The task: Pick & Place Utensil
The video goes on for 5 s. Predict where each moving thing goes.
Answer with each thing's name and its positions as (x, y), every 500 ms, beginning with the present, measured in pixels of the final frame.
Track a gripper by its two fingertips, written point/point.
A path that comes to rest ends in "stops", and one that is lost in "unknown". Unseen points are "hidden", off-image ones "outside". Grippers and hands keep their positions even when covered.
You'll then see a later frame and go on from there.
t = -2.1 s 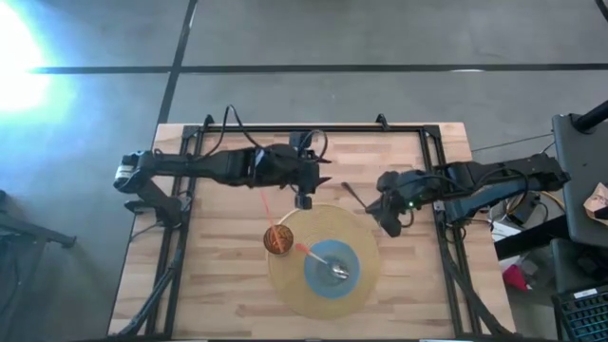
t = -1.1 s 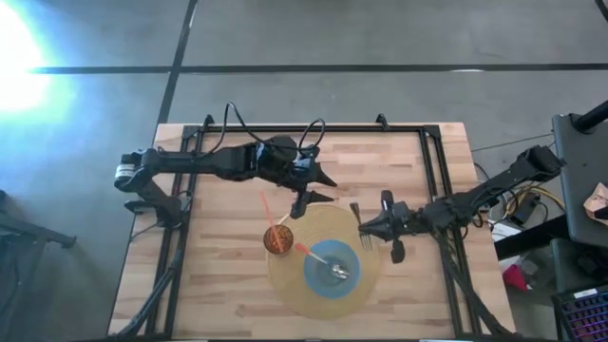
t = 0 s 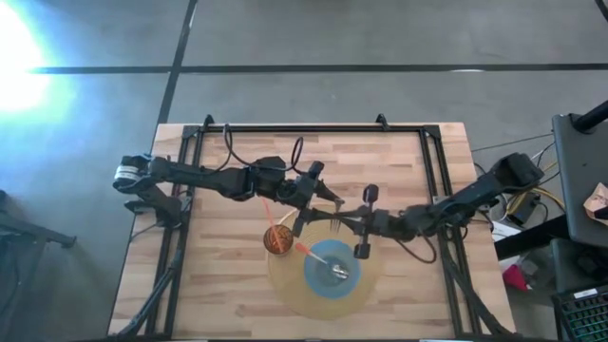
metal fork: (336, 217) (335, 216) (334, 213) (332, 212) (332, 213) (333, 215) (333, 215) (333, 215) (343, 210) (355, 208) (360, 216)
robot's left gripper: (343, 203)/(340, 217) (341, 209)/(341, 212) (341, 208)/(341, 209) (339, 204)/(339, 204) (341, 209)/(341, 209) (343, 210)/(343, 210) (343, 210)/(343, 211) (343, 209)/(342, 212) (341, 202)/(339, 214) (330, 186)/(328, 200) (307, 176)/(305, 191)
robot's right gripper: (334, 214)/(334, 214) (334, 211)/(334, 211) (334, 212)/(334, 210) (346, 211)/(348, 200) (349, 213)/(351, 199) (341, 213)/(343, 200) (340, 205)/(340, 203) (340, 204)/(340, 204) (345, 200)/(345, 200) (363, 192)/(363, 192) (366, 197)/(366, 197)

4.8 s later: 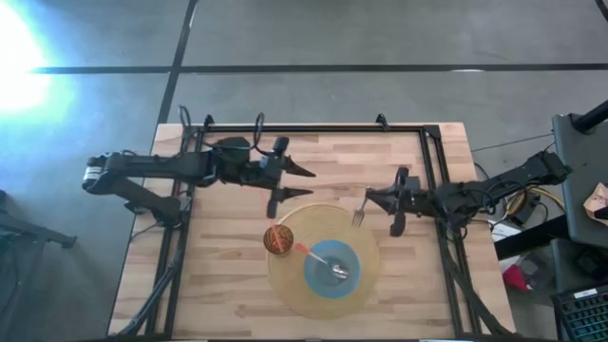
metal fork: (361, 210) (359, 226) (350, 241) (337, 252) (337, 255) (337, 256) (339, 260) stops
robot's left gripper: (315, 176)/(313, 190) (304, 179)/(302, 193) (303, 186)/(300, 200) (290, 191)/(287, 205) (284, 190)/(281, 205) (284, 190)/(281, 205) (284, 190)/(281, 205) (284, 190)/(281, 205) (284, 190)/(281, 205) (268, 188)/(264, 203) (254, 187)/(252, 200)
robot's right gripper: (366, 194)/(366, 194) (365, 203)/(365, 203) (354, 218)/(354, 218) (338, 230)/(338, 230) (337, 232)/(337, 232) (337, 233)/(337, 233) (337, 235)/(338, 232) (337, 235)/(338, 231) (343, 230)/(344, 227) (352, 219)/(352, 215) (352, 190)/(352, 188)

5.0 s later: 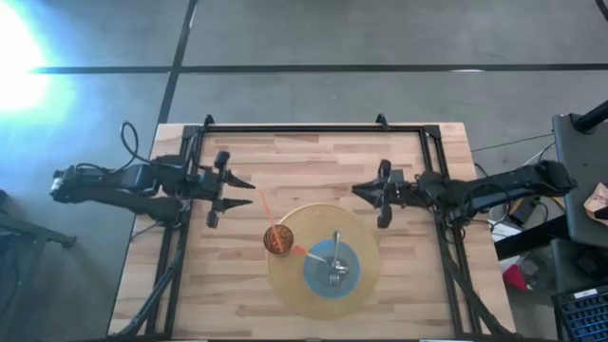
robot's left gripper: (254, 187)/(252, 200) (239, 194)/(239, 198) (235, 207)/(235, 207) (237, 212)/(237, 212) stops
robot's right gripper: (352, 190)/(352, 188) (356, 177)/(356, 177) (374, 171)/(374, 171) (387, 172)/(387, 172) (387, 182)/(387, 182) (390, 186)/(390, 186) (386, 188)/(386, 188) stops

